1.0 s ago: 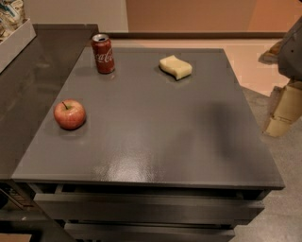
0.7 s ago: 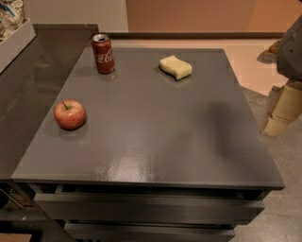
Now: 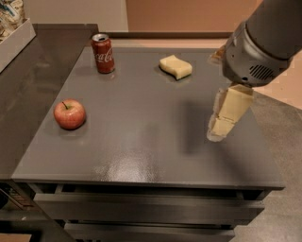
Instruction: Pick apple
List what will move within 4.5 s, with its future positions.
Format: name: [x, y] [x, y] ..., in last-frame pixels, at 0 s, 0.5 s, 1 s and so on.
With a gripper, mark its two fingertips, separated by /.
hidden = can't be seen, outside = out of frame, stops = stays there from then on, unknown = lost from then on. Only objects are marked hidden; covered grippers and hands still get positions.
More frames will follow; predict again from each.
red apple: [70, 114] [70, 114] [70, 114] [70, 114] [70, 114] [70, 114] [71, 113] [73, 106] [73, 93] [70, 77]
robot gripper: [214, 138]/[210, 60] [170, 136]/[173, 66] [127, 133]/[137, 71] [91, 134]/[106, 79] [71, 142]/[88, 89] [61, 145]/[77, 94] [61, 136]/[74, 99] [62, 124]/[73, 99] [63, 109]/[73, 86] [59, 95]/[69, 71]

